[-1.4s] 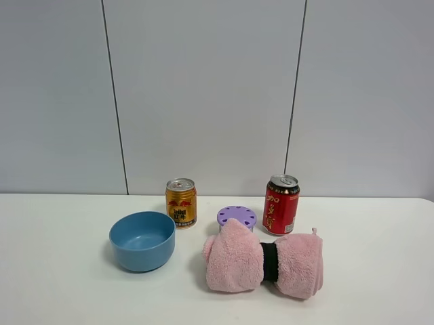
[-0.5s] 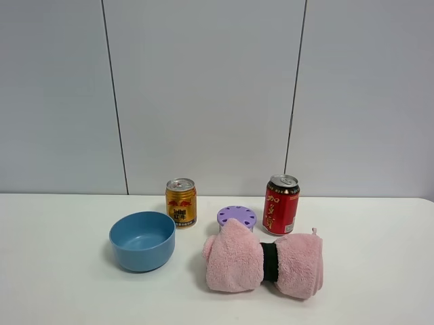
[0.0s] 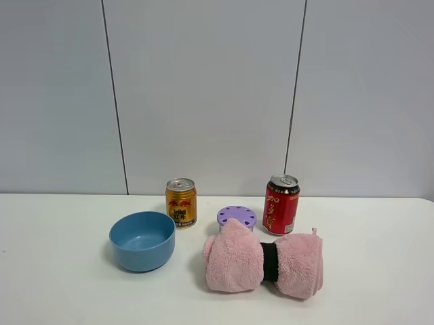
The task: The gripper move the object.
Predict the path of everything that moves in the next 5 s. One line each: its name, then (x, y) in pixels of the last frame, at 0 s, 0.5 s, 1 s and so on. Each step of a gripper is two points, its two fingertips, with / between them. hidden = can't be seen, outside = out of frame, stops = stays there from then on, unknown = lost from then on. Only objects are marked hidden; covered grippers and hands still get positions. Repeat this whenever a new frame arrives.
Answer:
black two-finger gripper: outside outside outside outside outside (167, 104)/(173, 93) (166, 110)/(180, 105) (164, 120)/(191, 123) (163, 130)/(202, 142) (189, 154)/(221, 167) (221, 181)/(242, 194)

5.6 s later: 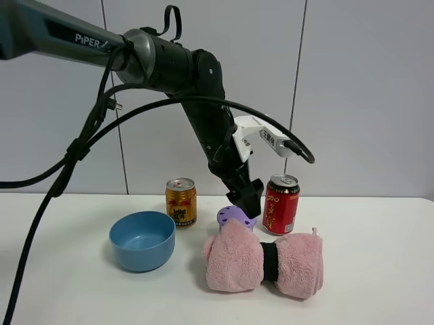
purple-lidded air freshener tub: (237, 225) (237, 225) (237, 225) (237, 225) (237, 225) (237, 222) (232, 170) (186, 114) (115, 67) (51, 196) (66, 257)
black two-finger gripper: (237, 204)/(252, 219) (241, 219)/(258, 234) (238, 223)/(251, 239) (237, 226)/(250, 243) (237, 229)/(248, 245) (236, 225)/(248, 239) (226, 173)/(247, 187) (172, 115)/(207, 128) (93, 67)/(144, 78) (24, 200)/(86, 201) (40, 264)/(100, 254)

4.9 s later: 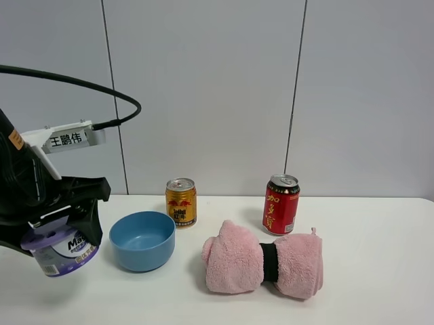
purple-lidded air freshener tub: (62, 248) (80, 283) (107, 291) (114, 300) (118, 304) stops
black two-finger gripper: (35, 257)/(96, 246) (55, 287)/(114, 280) (81, 293)/(139, 289) (89, 300)/(145, 298) (91, 302)/(147, 305) outside outside outside outside outside outside

